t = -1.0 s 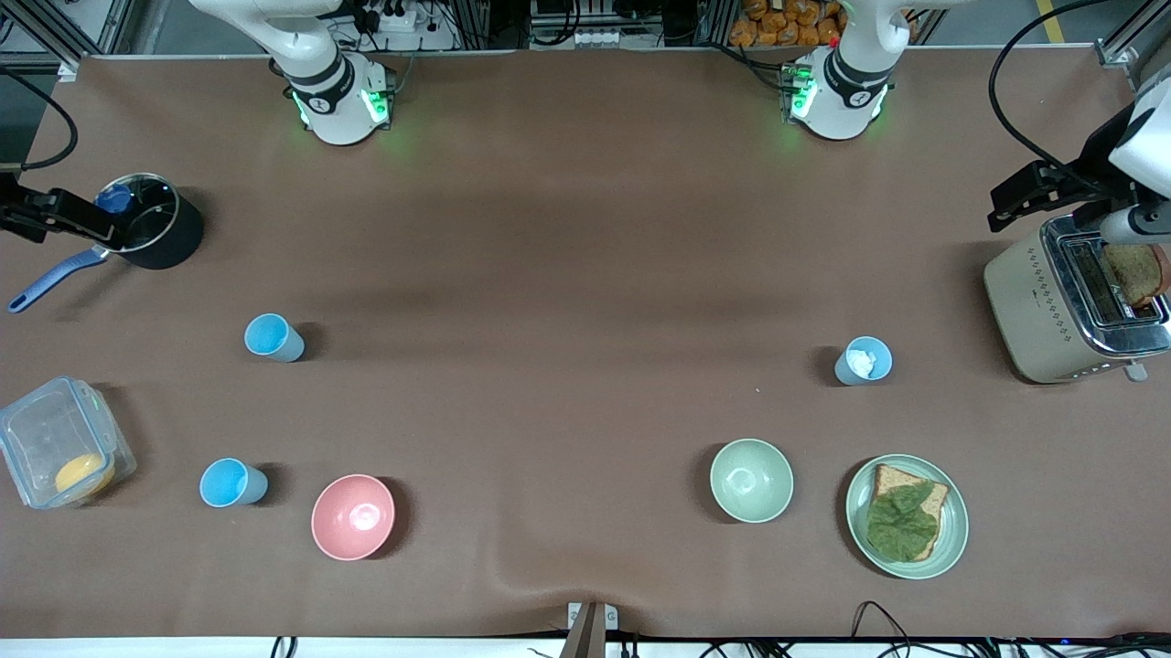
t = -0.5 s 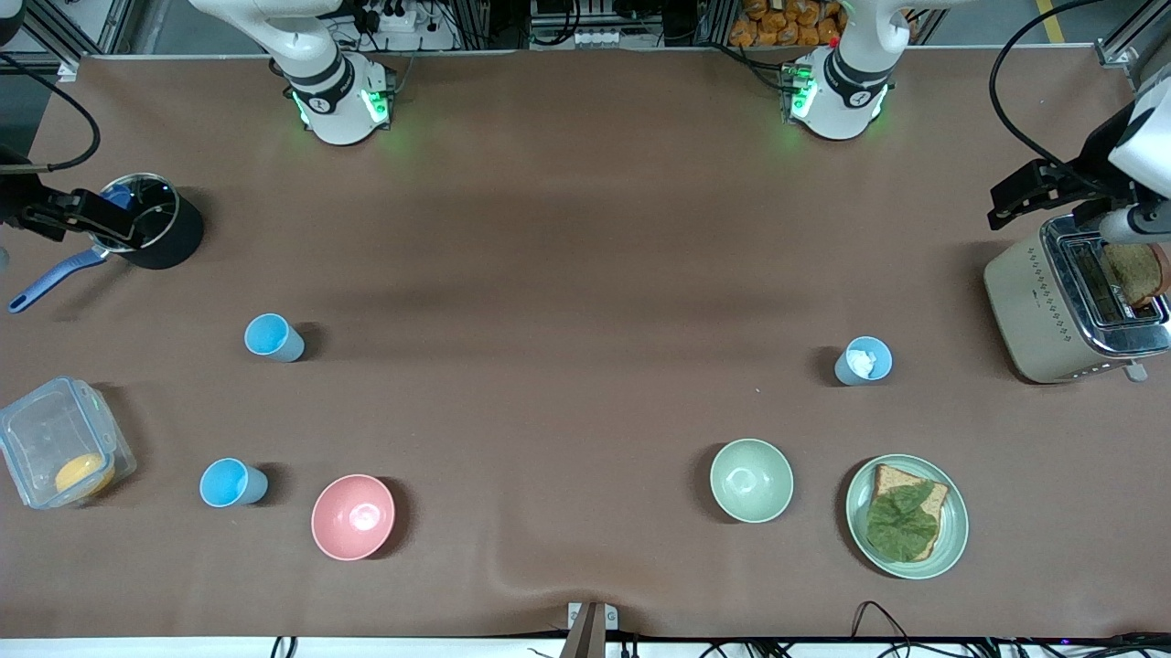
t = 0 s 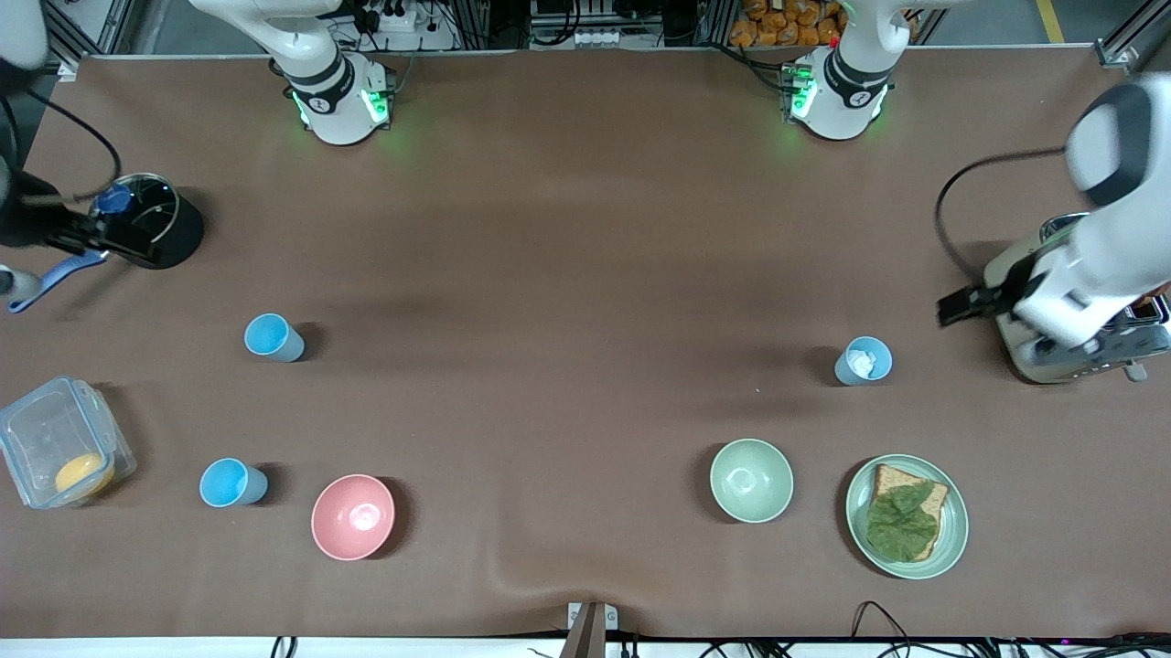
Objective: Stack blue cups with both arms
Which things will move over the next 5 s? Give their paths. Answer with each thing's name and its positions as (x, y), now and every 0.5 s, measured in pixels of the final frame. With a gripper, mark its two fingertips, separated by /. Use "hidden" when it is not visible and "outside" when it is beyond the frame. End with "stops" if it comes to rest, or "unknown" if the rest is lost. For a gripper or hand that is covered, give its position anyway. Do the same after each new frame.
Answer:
blue cup: (274, 338) (274, 338) (274, 338) (274, 338) (275, 337) (277, 331) (274, 321) (311, 319) (380, 316) (489, 316) (552, 313)
blue cup with white contents: (864, 360) (864, 360) (864, 360) (845, 367) (767, 374) (631, 345) (583, 334) (571, 331) stops
robot's left gripper: (944, 320)/(1008, 314) (882, 353)/(933, 349) (868, 360)/(901, 358) (867, 373)/(869, 373) (788, 380)/(790, 380) (641, 343)/(643, 342) (598, 330)/(599, 329) (572, 331)/(594, 325) (568, 347)/(618, 328) (651, 371)/(704, 344) (762, 347)/(826, 326)
robot's right gripper: (89, 250)/(158, 258) (164, 304)/(223, 311) (202, 324)/(252, 328) (223, 329)/(269, 332) (244, 328)/(275, 330) (260, 330)/(262, 330) (254, 319)/(256, 319) (288, 321)/(291, 321) (363, 314)/(366, 314) (477, 313)/(479, 313) (543, 299)/(546, 300)

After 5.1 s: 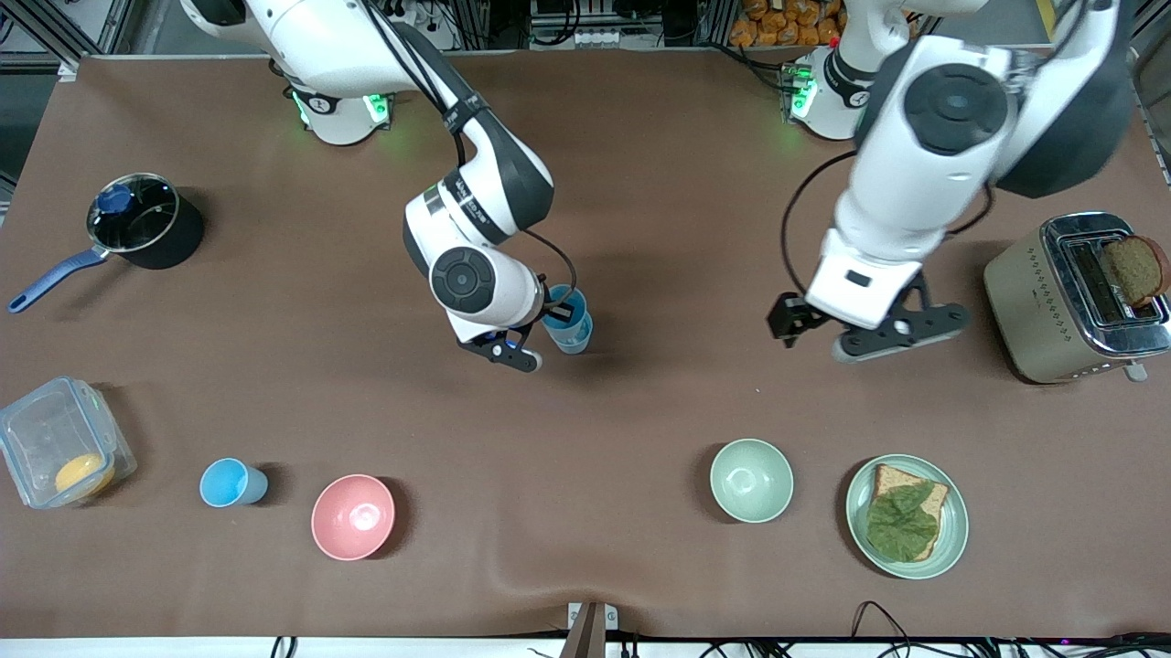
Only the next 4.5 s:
robot's left gripper: (788, 342)/(855, 325) (814, 321)/(883, 308) (855, 302)/(927, 288) (914, 285)/(991, 274) (956, 283)/(1031, 267) (998, 263)/(1077, 252) (999, 246)/(1078, 235) (1010, 239)/(1091, 230) (990, 237)/(1070, 231) (982, 235)/(1063, 231)
robot's right gripper: (547, 304)/(550, 305) (558, 306)/(560, 307) (558, 307)/(560, 308) (553, 309)/(557, 311) (528, 311)/(559, 322) (378, 336)/(431, 342) (189, 310)/(252, 306) (119, 249)/(187, 248) (110, 228)/(179, 228) (90, 213)/(161, 215)

